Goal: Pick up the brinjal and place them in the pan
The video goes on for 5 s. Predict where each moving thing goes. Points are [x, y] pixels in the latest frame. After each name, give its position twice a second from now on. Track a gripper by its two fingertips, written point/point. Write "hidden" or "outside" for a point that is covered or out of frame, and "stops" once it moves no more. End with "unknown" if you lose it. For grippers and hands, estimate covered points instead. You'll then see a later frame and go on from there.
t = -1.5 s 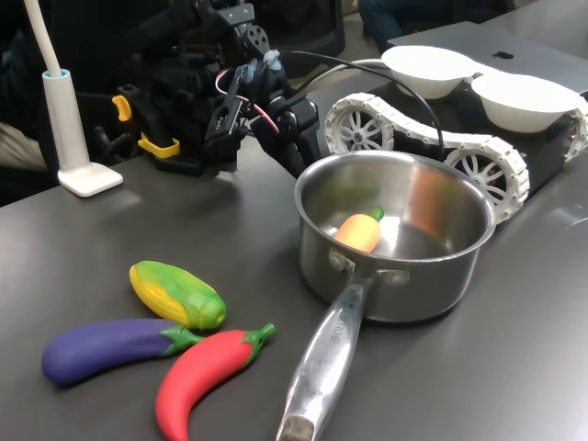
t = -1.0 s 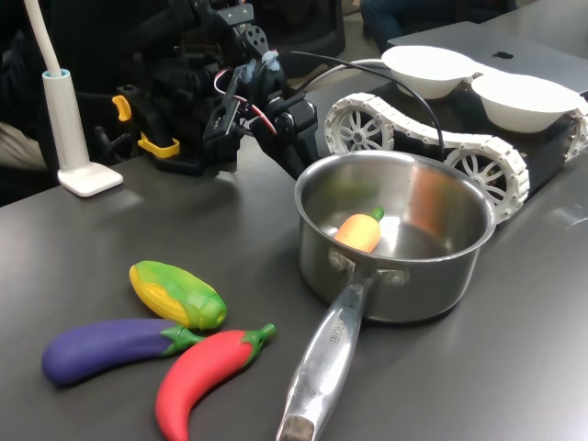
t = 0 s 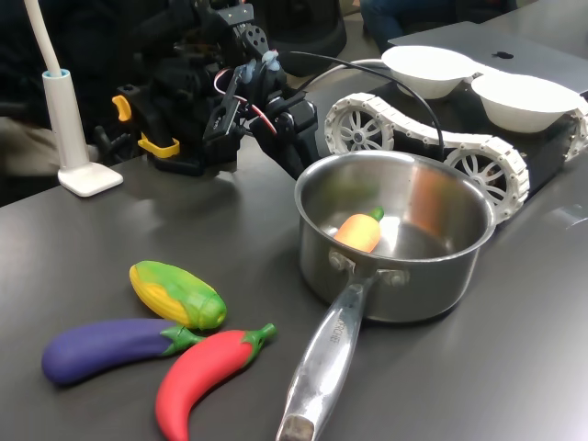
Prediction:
black robot gripper: [319, 186]/[311, 189] [316, 183]/[309, 186] [314, 179]/[306, 182] [311, 173]/[304, 176] [307, 156]/[301, 159] [304, 139]/[299, 142] [300, 118]/[295, 121] [297, 94]/[291, 97] [293, 70]/[288, 74] [252, 73]/[249, 74] [210, 75]/[210, 74]

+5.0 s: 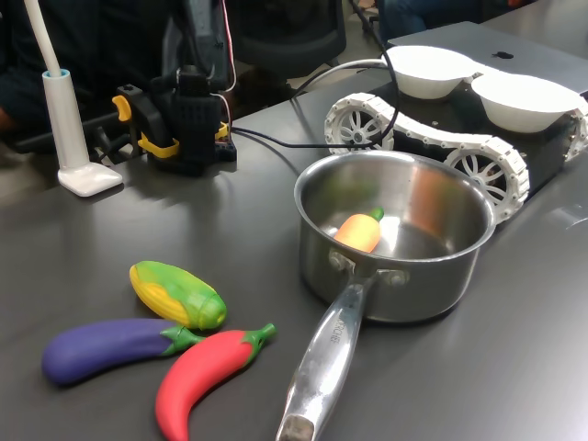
black robot gripper: [210, 75]/[210, 74] [181, 122]/[182, 119] [152, 169]/[154, 164] [130, 204]/[133, 197] [109, 234]/[116, 226] [92, 272]/[99, 259] [90, 307]/[95, 286] [86, 324]/[92, 294] [87, 339]/[93, 305] [96, 349]/[100, 315] [109, 357]/[112, 325]

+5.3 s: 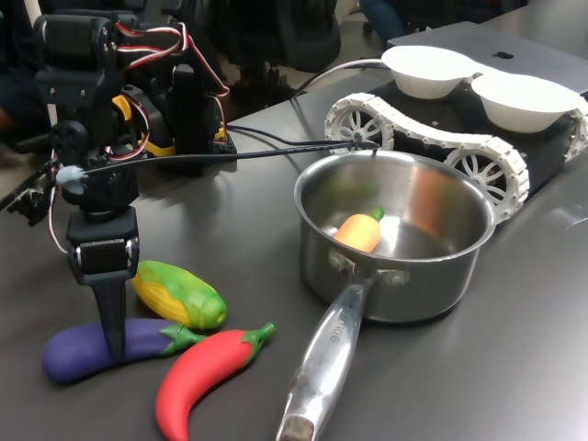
purple toy eggplant: [117, 346] [117, 343] [117, 339] [111, 327] [98, 302] [100, 263] [127, 205] [153, 146] [207, 106] [268, 70] [350, 58]
black robot gripper: [118, 361]/[119, 331] [118, 354]/[119, 327] [118, 346]/[119, 322] [113, 333]/[116, 311] [101, 310]/[106, 290] [104, 272]/[110, 253] [130, 211]/[134, 194] [156, 150]/[159, 135] [209, 108]/[204, 99] [269, 71]/[254, 69] [350, 59]/[328, 63]

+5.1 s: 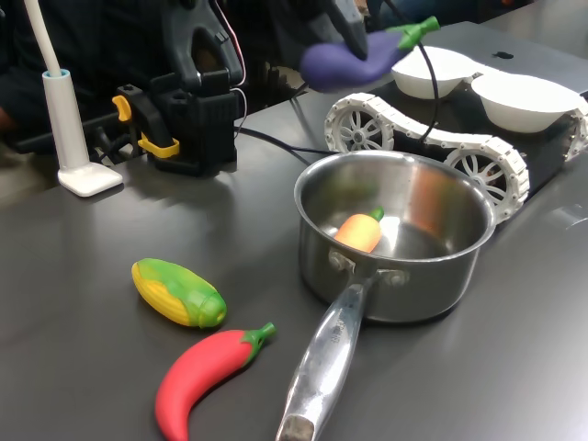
purple toy eggplant: [363, 58] [401, 99] [401, 129] [395, 151] [398, 184] [407, 255] [406, 272] [402, 273] stops
black robot gripper: [363, 59]/[341, 63] [401, 100]/[379, 100] [401, 131]/[381, 128] [395, 152]/[376, 149] [405, 151]/[381, 163] [419, 106]/[383, 154] [410, 105]/[375, 147] [388, 83]/[374, 99] [371, 67]/[367, 72] [354, 60]/[349, 65] [340, 113]/[335, 116]

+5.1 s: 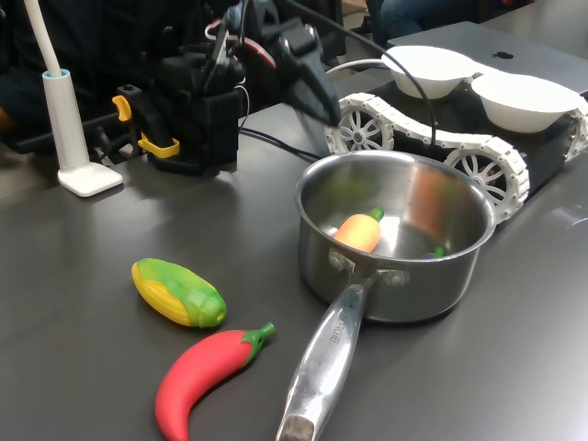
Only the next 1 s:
black robot gripper: [337, 123]/[332, 126] [322, 169]/[316, 173] [317, 187]/[310, 190]

